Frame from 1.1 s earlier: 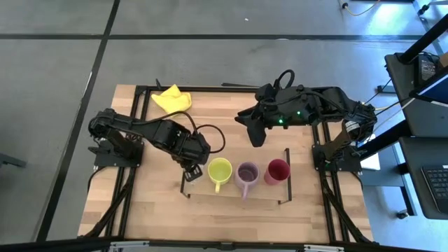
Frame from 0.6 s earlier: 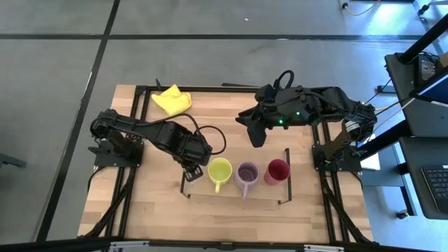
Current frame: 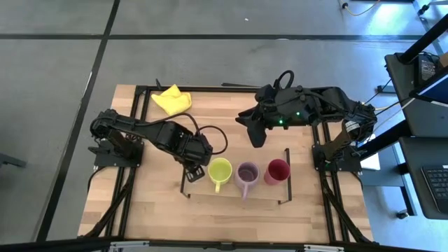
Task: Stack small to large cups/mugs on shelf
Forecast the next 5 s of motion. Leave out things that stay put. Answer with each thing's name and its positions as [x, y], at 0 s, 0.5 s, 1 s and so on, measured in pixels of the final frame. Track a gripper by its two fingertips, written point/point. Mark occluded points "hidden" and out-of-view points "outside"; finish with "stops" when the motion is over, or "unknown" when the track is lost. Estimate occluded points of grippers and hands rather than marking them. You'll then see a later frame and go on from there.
robot's left gripper: [193, 160]/[194, 161] [194, 159]/[195, 162] [194, 161]/[195, 163] [201, 177]/[200, 180] [196, 178]/[195, 181] [190, 188]/[187, 191] [177, 193]/[174, 195] [143, 178]/[139, 180] [129, 170]/[126, 172] [148, 170]/[145, 172] [156, 154]/[154, 156]
robot's right gripper: [236, 120]/[239, 116] [236, 123]/[239, 119] [236, 125]/[238, 120] [237, 142]/[238, 137] [238, 145]/[239, 140] [237, 160]/[235, 154] [236, 188]/[233, 180] [245, 210]/[239, 201] [280, 219]/[274, 210] [319, 175]/[313, 168] [328, 164]/[323, 159]

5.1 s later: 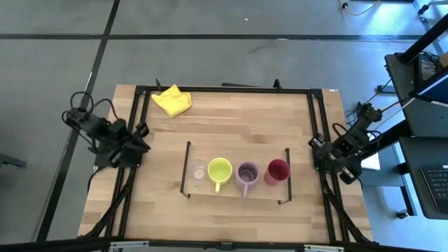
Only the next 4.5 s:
robot's left gripper: [152, 151]/[150, 153] [162, 160]/[160, 162] [171, 164]/[169, 166] stops
robot's right gripper: [327, 164]/[321, 159] [328, 163]/[323, 157] [305, 160]/[302, 155] [291, 160]/[289, 155] stops

